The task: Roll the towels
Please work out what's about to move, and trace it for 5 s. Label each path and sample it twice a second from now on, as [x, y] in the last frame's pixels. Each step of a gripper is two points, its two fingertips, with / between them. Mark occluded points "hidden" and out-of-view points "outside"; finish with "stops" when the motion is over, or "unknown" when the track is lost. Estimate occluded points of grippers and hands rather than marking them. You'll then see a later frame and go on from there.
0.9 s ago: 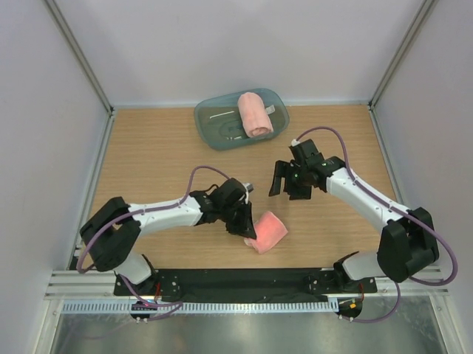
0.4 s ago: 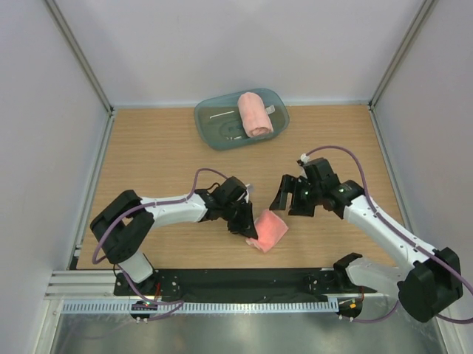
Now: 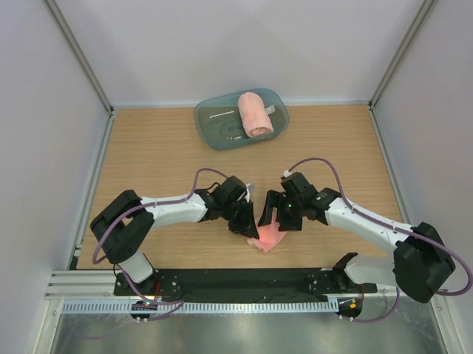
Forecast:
small coral pink towel: [268, 232] [266, 232] [258, 230] [245, 194] [230, 144] [228, 121] [234, 124] [234, 129] stops
robot's left gripper: [257, 237]/[258, 237] [259, 238]/[260, 238] [257, 239]/[261, 237] [240, 215]/[253, 214] [182, 212]/[199, 214] [174, 212]/[194, 213] [174, 212]/[194, 213] [173, 212]/[193, 212] [172, 211]/[192, 212] [171, 211]/[191, 211] [167, 209]/[188, 208]
robot's right gripper: [259, 224]/[279, 229] [256, 228]/[276, 233] [254, 229]/[259, 231] [240, 197]/[245, 198] [228, 143]/[232, 144] [225, 119]/[228, 119] [232, 125]/[235, 125] [232, 129]/[239, 129] [231, 118]/[242, 119] [242, 119]/[257, 116] [260, 175]/[277, 169]

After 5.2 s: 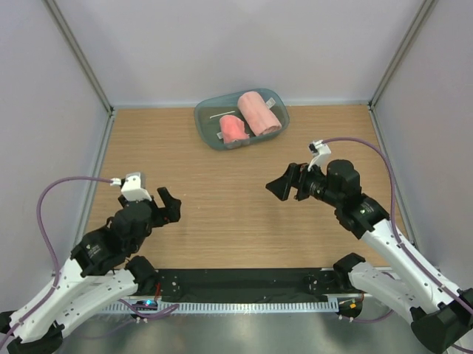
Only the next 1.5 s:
robot's left gripper: [155, 204]/[180, 200] [141, 192]/[168, 188] [138, 190]/[162, 185] [141, 176]/[162, 172]
robot's right gripper: [267, 184]/[285, 180] [277, 183]/[297, 179] [288, 181]/[310, 179] [300, 178]/[324, 180]

